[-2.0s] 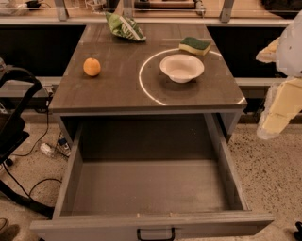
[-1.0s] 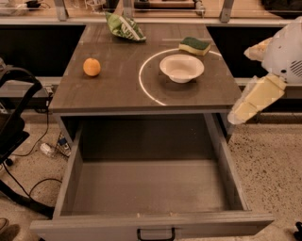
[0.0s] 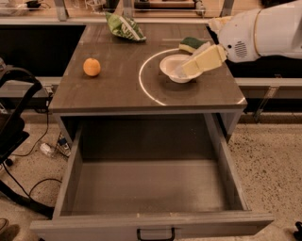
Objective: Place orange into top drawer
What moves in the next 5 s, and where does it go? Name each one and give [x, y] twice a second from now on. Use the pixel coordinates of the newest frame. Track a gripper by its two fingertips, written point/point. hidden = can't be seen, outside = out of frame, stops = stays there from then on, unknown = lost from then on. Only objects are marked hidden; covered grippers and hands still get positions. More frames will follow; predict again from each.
orange: [92, 67] [92, 67] [92, 67] [92, 67] [92, 67] [92, 67] [92, 66] [87, 69] [86, 70] [92, 65] [110, 76]
robot gripper: [177, 73]/[209, 23] [167, 74]/[198, 24] [137, 73]/[165, 25] [103, 76]/[130, 31] [78, 81]/[105, 39] [73, 84]/[98, 48] [74, 82]/[93, 56] [77, 75]/[87, 61] [76, 75]/[86, 61] [81, 72]/[92, 57] [99, 84]/[111, 68]

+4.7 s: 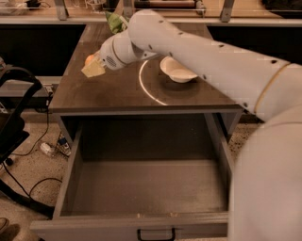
orange: [93, 64] [118, 82] [131, 99] [135, 108] stops
robot gripper: [83, 71]/[94, 55] [107, 90]/[119, 74] [120, 106]/[130, 90] [124, 116]/[134, 99] stops

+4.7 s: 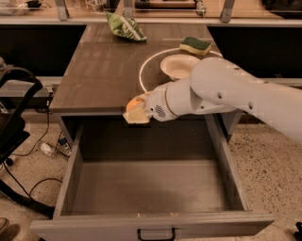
orange: [135, 107] [135, 107] [135, 107] [135, 107] [135, 107] [135, 107] [135, 107] [135, 107] [135, 107] [135, 108] [135, 154]
robot gripper: [124, 115]/[134, 98] [124, 115]/[134, 98] [124, 115]/[134, 98] [124, 115]/[134, 98] [124, 115]/[134, 98] [124, 115]/[134, 98] [124, 115]/[134, 98] [124, 115]/[134, 98] [124, 115]/[134, 98] [123, 116]/[134, 98] [117, 127]/[134, 99]

